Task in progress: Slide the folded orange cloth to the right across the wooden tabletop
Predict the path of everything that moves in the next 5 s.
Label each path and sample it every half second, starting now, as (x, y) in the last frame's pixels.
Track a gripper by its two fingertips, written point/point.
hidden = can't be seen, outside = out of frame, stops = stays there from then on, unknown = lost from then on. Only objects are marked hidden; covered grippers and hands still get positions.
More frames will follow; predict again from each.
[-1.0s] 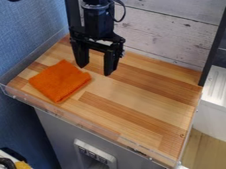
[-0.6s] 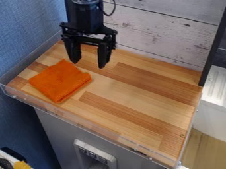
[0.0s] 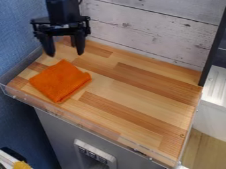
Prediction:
folded orange cloth: (60, 81) (60, 81) (60, 81) (60, 81) (60, 81) (60, 81) (61, 82) (77, 84) (91, 87) (95, 85) (97, 84)
black robot gripper: (52, 56)/(80, 54) (46, 57)/(74, 52) (51, 58)/(71, 53) (62, 64)/(68, 63) (64, 73)/(69, 72) (64, 81)/(68, 80) (65, 83)/(69, 82) (80, 86)/(84, 87) (93, 89)/(97, 90) (97, 87)/(101, 88) (99, 86)/(103, 87)

